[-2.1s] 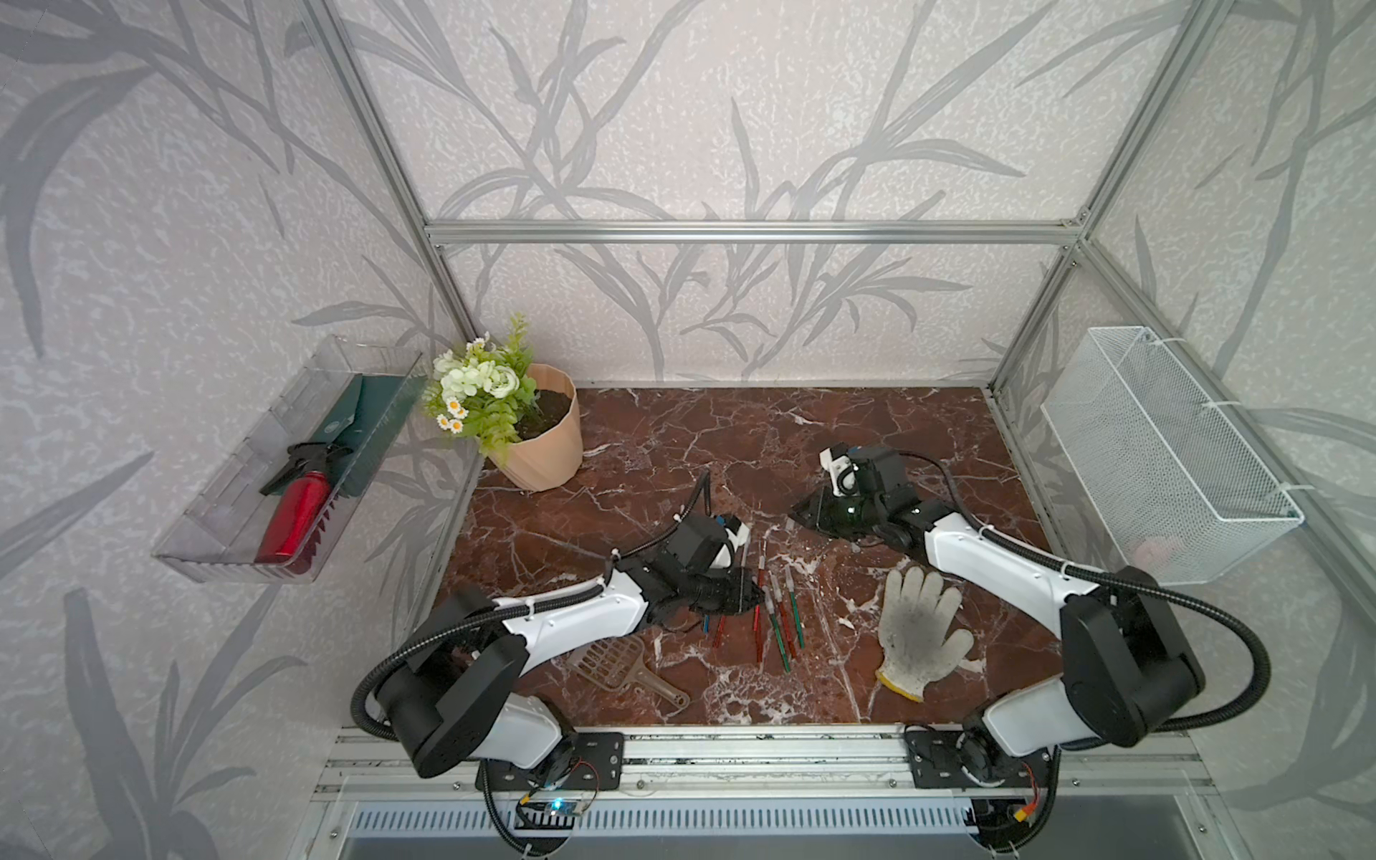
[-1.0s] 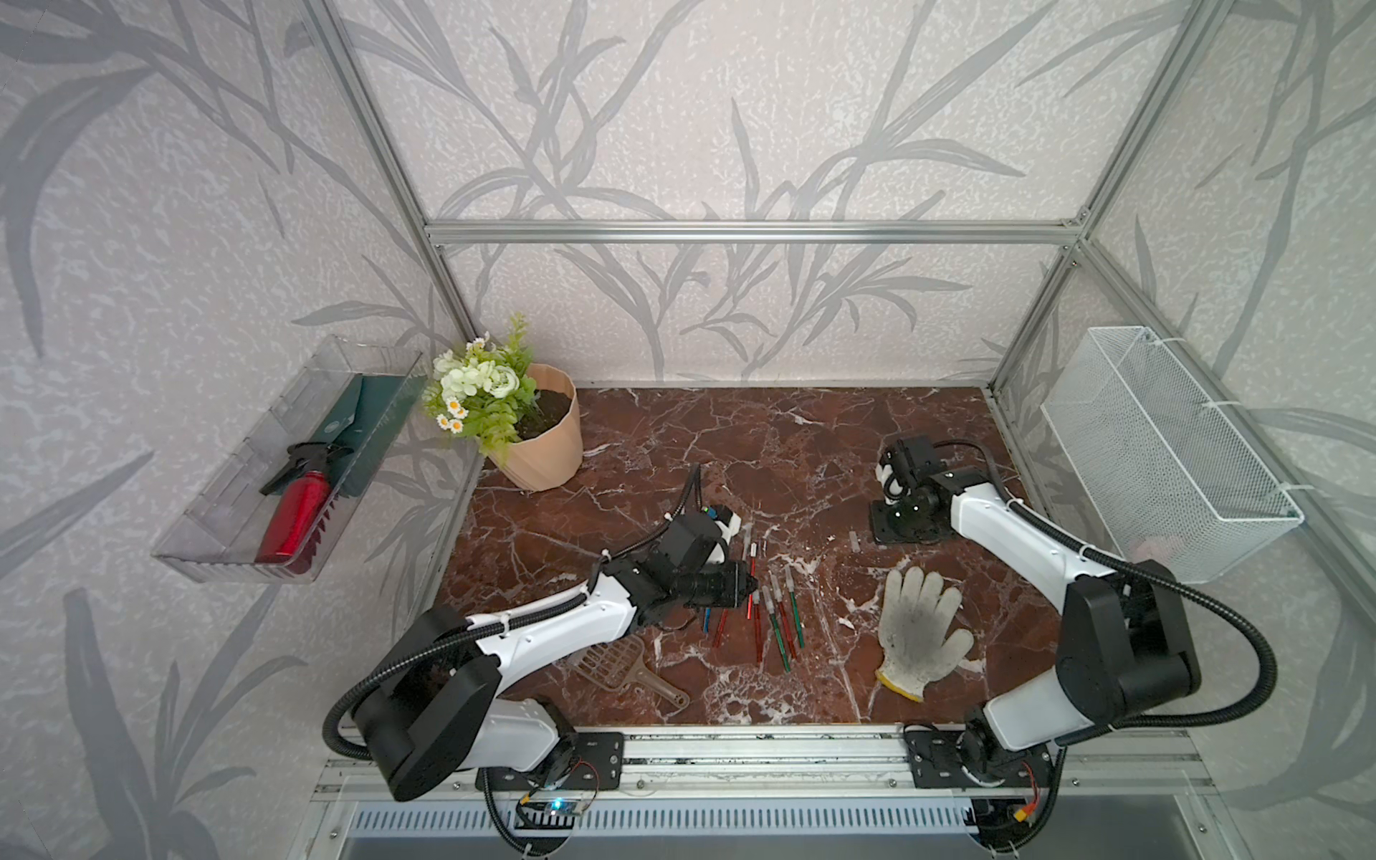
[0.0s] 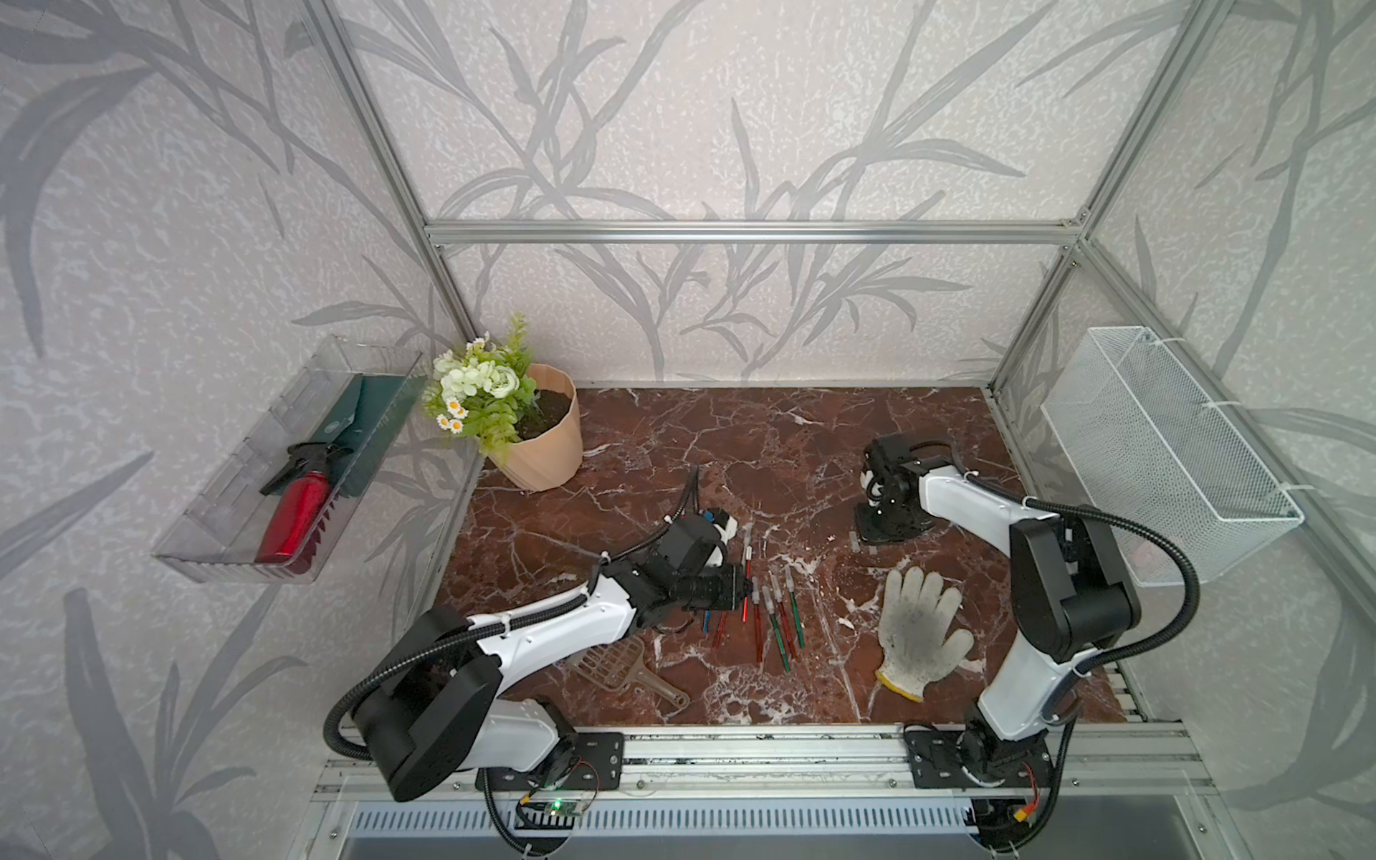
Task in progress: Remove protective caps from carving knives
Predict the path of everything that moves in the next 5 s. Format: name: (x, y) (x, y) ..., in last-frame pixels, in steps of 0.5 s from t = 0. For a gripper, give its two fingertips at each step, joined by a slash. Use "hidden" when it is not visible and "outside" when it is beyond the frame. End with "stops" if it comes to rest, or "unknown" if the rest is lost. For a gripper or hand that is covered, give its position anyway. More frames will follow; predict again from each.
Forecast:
red carving knife: (746, 585) (746, 585) (745, 584) (744, 583) (743, 583) (731, 574) (698, 558) (671, 548) hidden (669, 532) (671, 533)
left gripper: (750, 587)/(748, 596) (749, 587)/(747, 596) (748, 586)/(745, 595) (746, 585)/(744, 594) (745, 585)/(743, 593) (735, 577)/(733, 586) (702, 568)/(698, 574) (673, 555)/(666, 559) (670, 538)/(663, 540) stops
right gripper: (860, 535)/(866, 537) (857, 534)/(866, 535) (855, 533)/(867, 535) (854, 533)/(868, 535) (854, 531)/(869, 534) (856, 530)/(870, 537) (838, 544)/(852, 557) (815, 561)/(833, 582) (808, 571)/(833, 597) stops

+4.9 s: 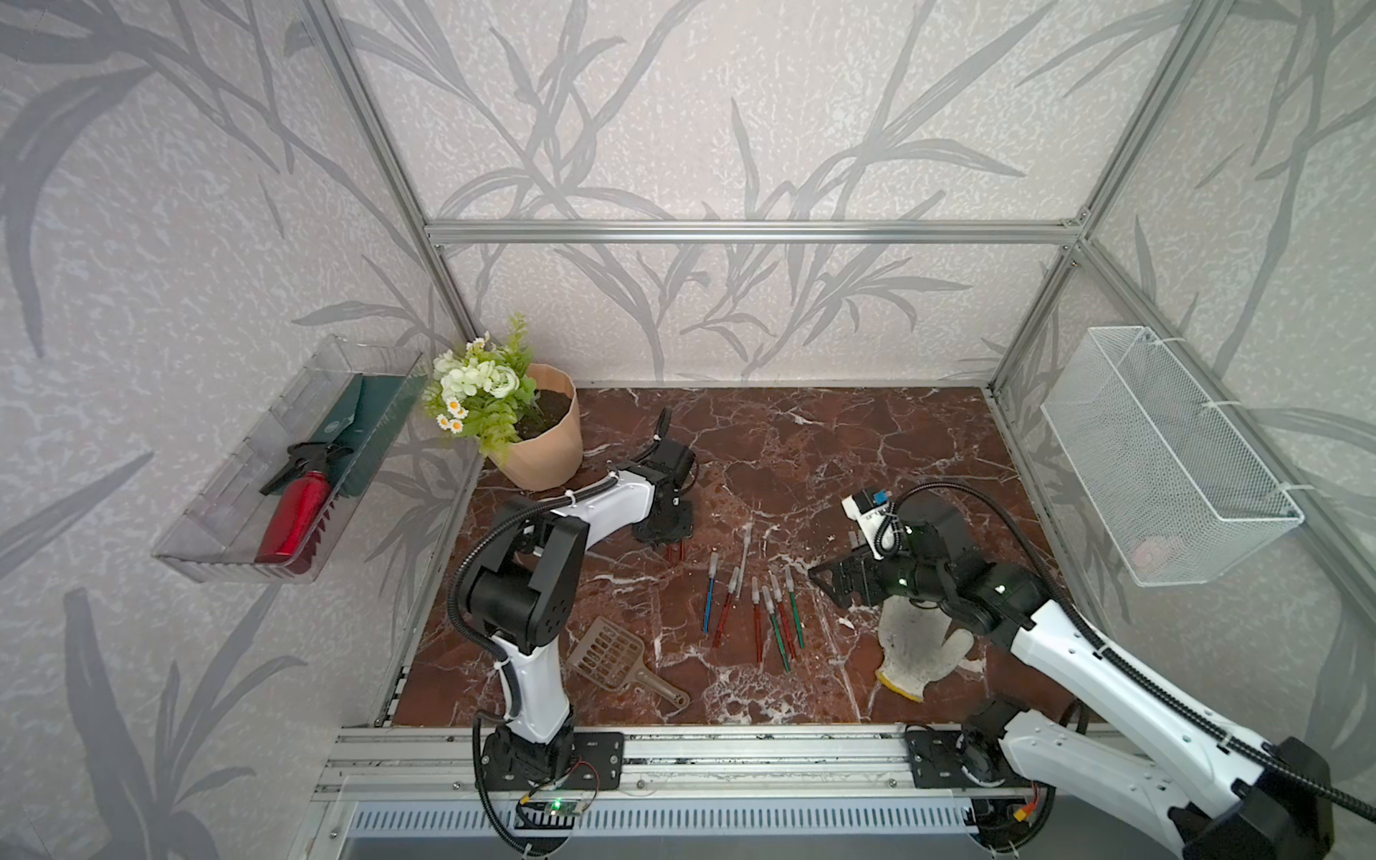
left gripper: (675, 535)/(667, 535) (675, 537)/(667, 537) (675, 537)/(667, 537) (675, 537)/(666, 537) (678, 537)/(664, 537) (680, 537)/(662, 537) (681, 536)/(662, 536) (680, 539)/(661, 539) (687, 555)/(668, 556) (708, 582)/(690, 586) (715, 595)/(698, 598)

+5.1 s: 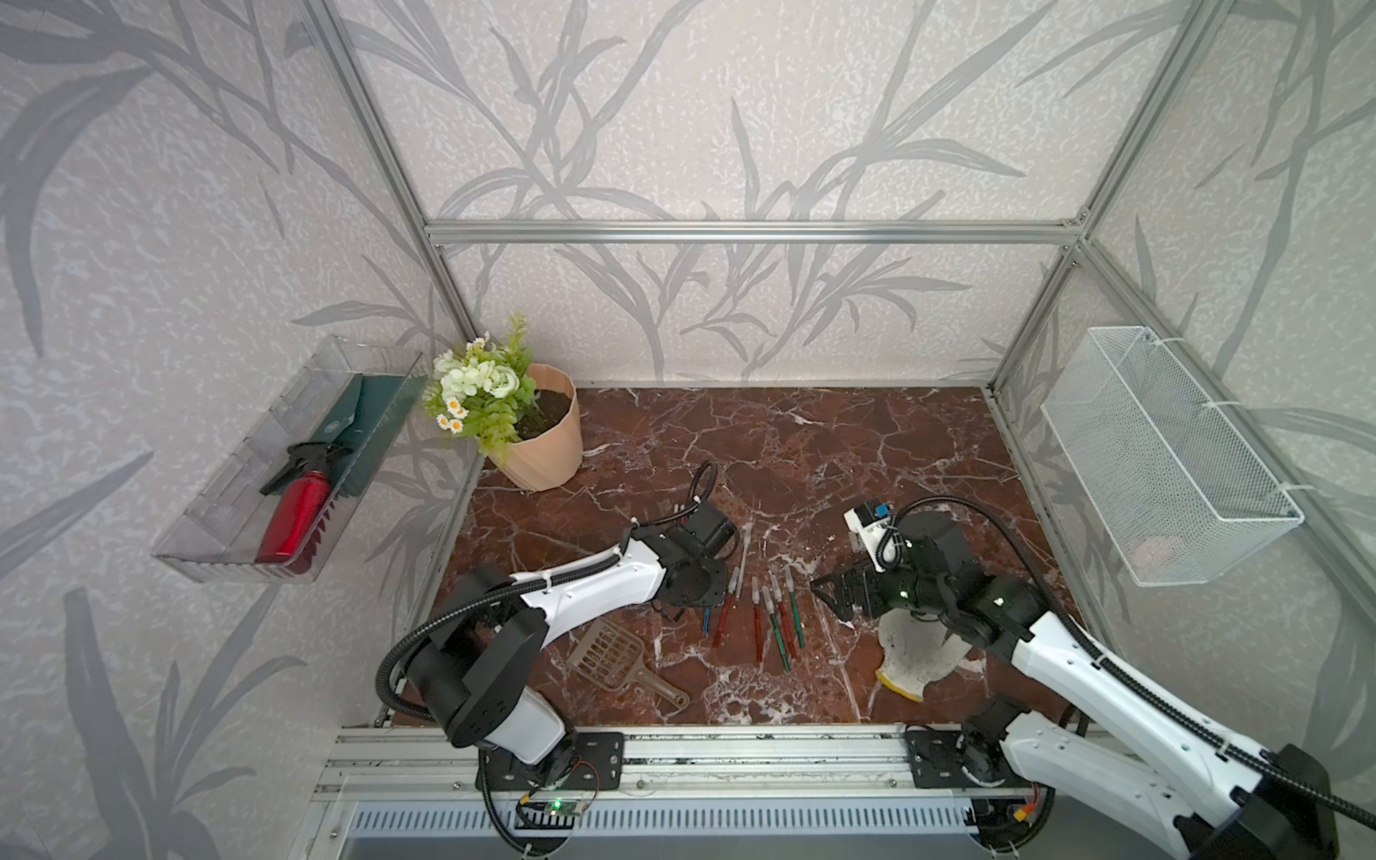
blue carving knife: (709, 593) (709, 593) (709, 593) (709, 593) (709, 592) (721, 585) (743, 582) (761, 589) stops
left gripper: (716, 598)/(699, 600) (716, 605)/(699, 605) (716, 608)/(700, 608) (714, 608)/(703, 608) (712, 607)/(705, 607) (722, 600)/(715, 602) (743, 593)/(738, 598) (761, 593)/(757, 600) stops
right gripper: (811, 583)/(841, 615) (811, 583)/(841, 615) (809, 583)/(839, 615) (808, 584)/(839, 616) (807, 583)/(836, 614) (800, 573)/(825, 600) (788, 558)/(806, 577) (777, 546)/(790, 561) (774, 544)/(784, 559) stops

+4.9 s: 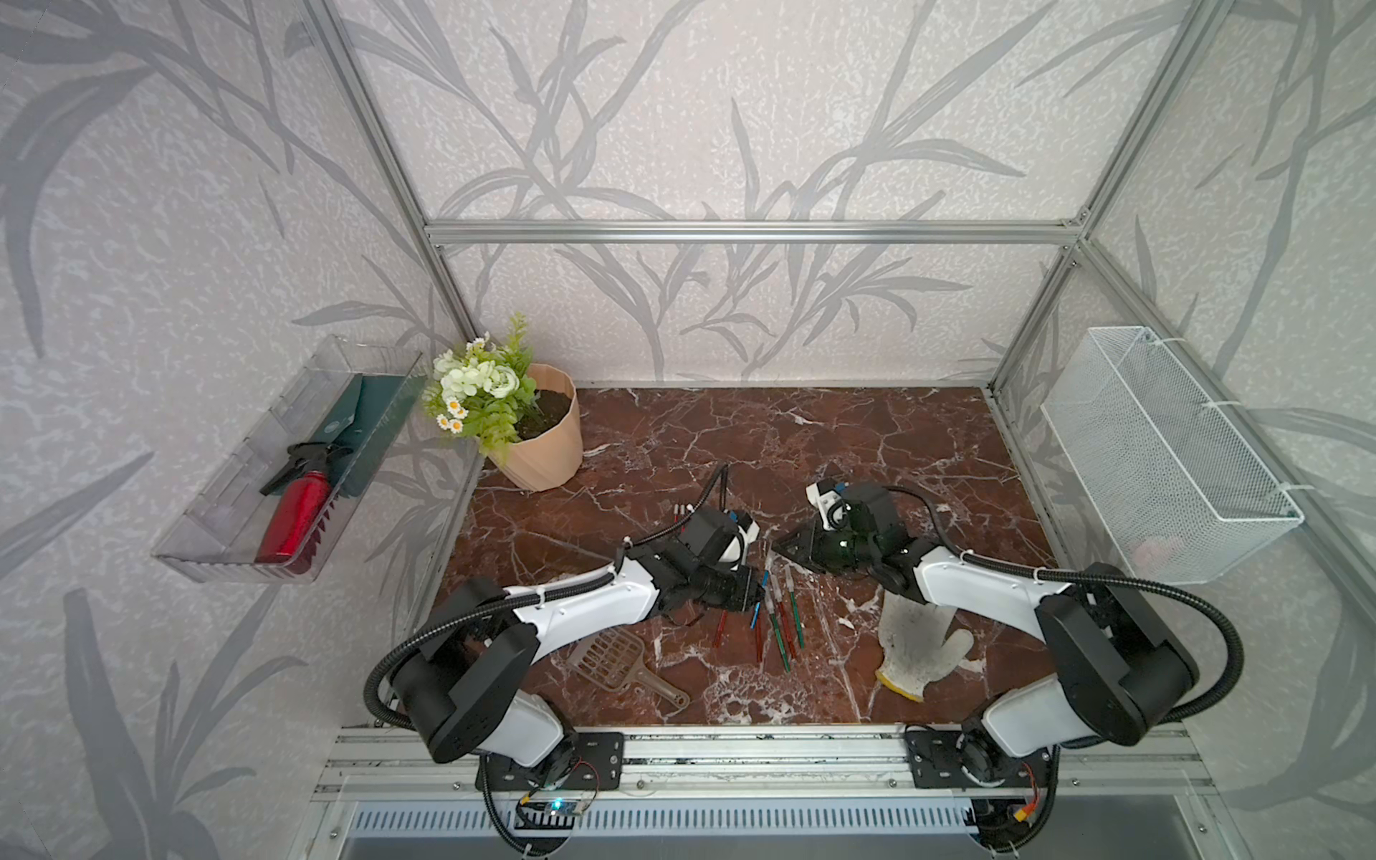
blue carving knife: (761, 589) (761, 589) (761, 589) (761, 589) (762, 585) (763, 580) (764, 581) (764, 593) (757, 587) (746, 578) (732, 571)
clear protective cap: (772, 548) (772, 548) (772, 548) (772, 548) (773, 544) (775, 539) (779, 530) (797, 510) (830, 514) (875, 535) (880, 540)
left gripper: (761, 593)/(757, 600) (761, 593)/(757, 600) (761, 593)/(757, 600) (761, 592)/(757, 599) (762, 587)/(758, 594) (766, 581)/(762, 589) (768, 582)/(763, 590) (766, 595)/(762, 602) (757, 589)/(755, 598) (748, 578)/(746, 587) (734, 573)/(732, 581)
right gripper: (772, 544)/(778, 555) (772, 544)/(774, 553) (772, 544)/(774, 551) (772, 543)/(774, 549) (773, 537)/(775, 544) (775, 531)/(777, 538) (780, 521)/(782, 528) (799, 499)/(801, 505) (832, 503)/(834, 509) (873, 523)/(877, 529) (876, 528)/(882, 531)

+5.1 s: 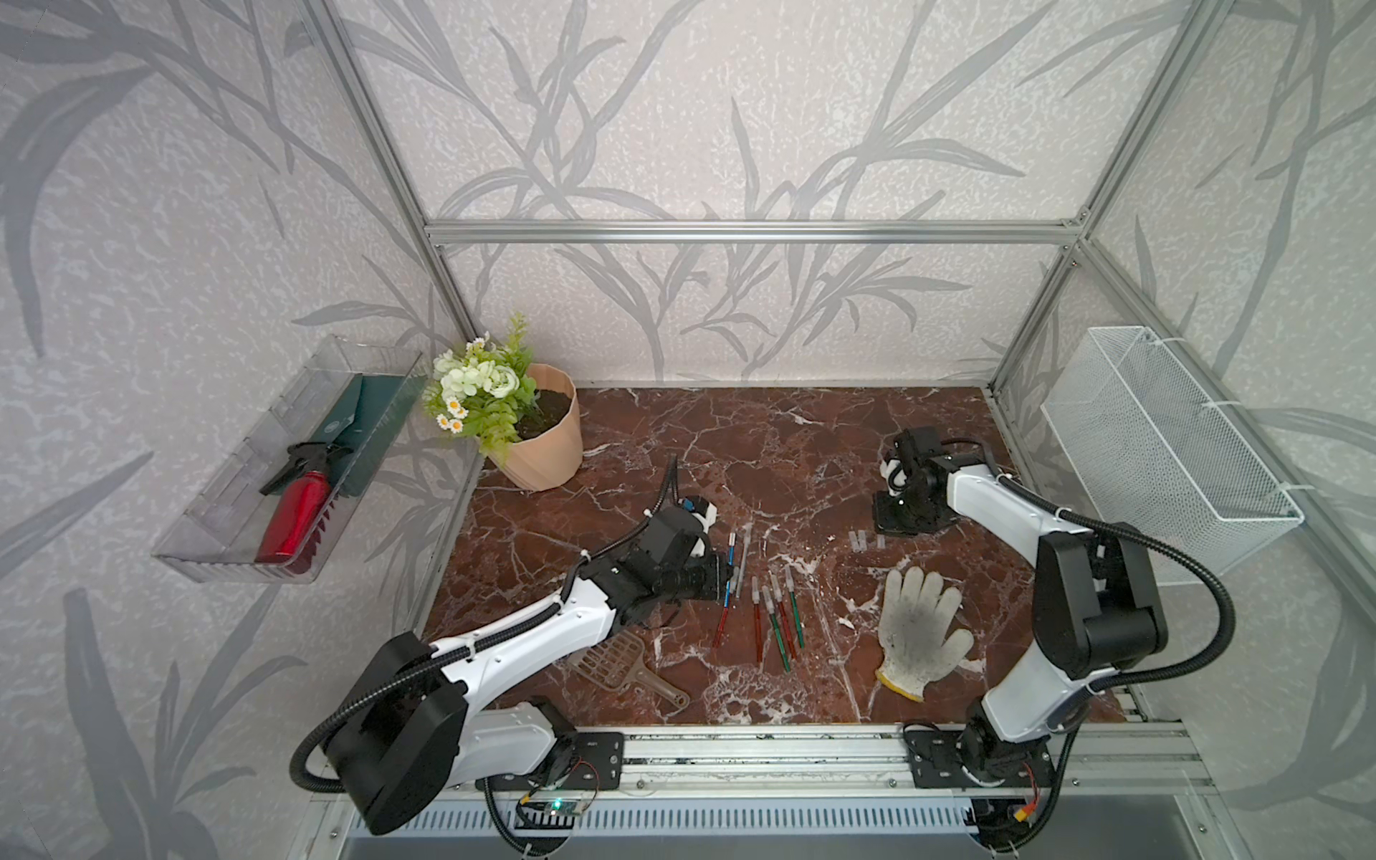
blue carving knife: (729, 570) (725, 572) (724, 571) (716, 568) (694, 561) (664, 553) hidden (656, 529) stops
left gripper: (731, 572)/(729, 580) (727, 575)/(725, 584) (726, 576)/(724, 584) (719, 572)/(716, 581) (696, 564)/(693, 572) (664, 556)/(658, 561) (649, 540)/(642, 542) (658, 533)/(651, 533) (662, 533)/(656, 533) stops
right gripper: (875, 529)/(881, 531) (871, 532)/(878, 535) (868, 533)/(876, 535) (866, 530)/(880, 533) (866, 528)/(879, 535) (840, 540)/(855, 559) (802, 570)/(827, 598) (789, 580)/(821, 611) stops

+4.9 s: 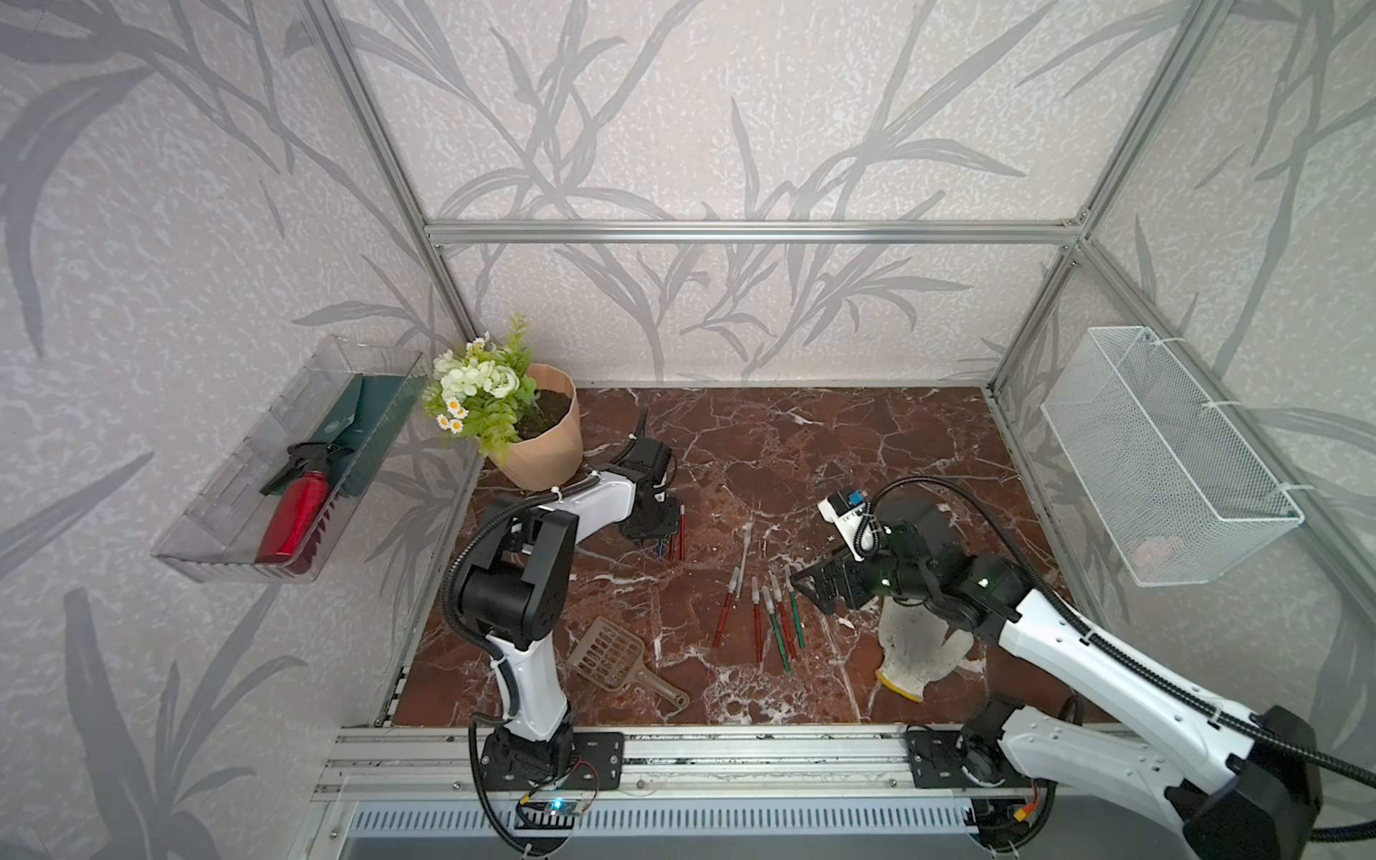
left gripper: (671, 535)/(656, 535) (671, 535)/(654, 535) (678, 529)/(661, 533) (709, 562)/(696, 572) (726, 594)/(712, 604) (733, 615)/(716, 616) (733, 624)/(714, 622) stops

